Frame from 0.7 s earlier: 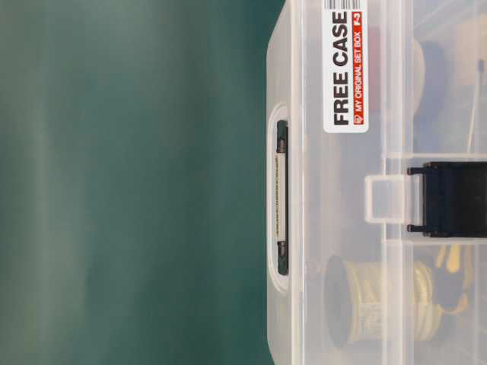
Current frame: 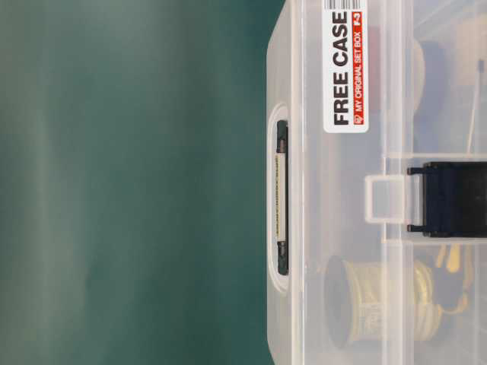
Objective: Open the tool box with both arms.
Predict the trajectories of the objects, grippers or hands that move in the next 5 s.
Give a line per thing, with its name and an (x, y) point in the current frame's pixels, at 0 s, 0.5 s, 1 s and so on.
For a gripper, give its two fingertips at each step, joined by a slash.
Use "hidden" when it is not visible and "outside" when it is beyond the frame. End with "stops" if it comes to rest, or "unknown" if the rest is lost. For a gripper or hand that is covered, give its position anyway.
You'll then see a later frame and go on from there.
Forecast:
translucent plastic tool box lid: (327, 194) (327, 194) (327, 194) (320, 194) (282, 193) (268, 192) (250, 192) (237, 191) (237, 192) (243, 193) (252, 194)
left gripper: outside outside outside outside outside outside outside outside (218, 354)/(213, 354) (225, 346)/(219, 346) outside
right gripper: outside outside outside outside outside outside outside (214, 15)/(208, 13) (220, 31)/(214, 30) (224, 44)/(218, 44) (232, 39)/(227, 40)

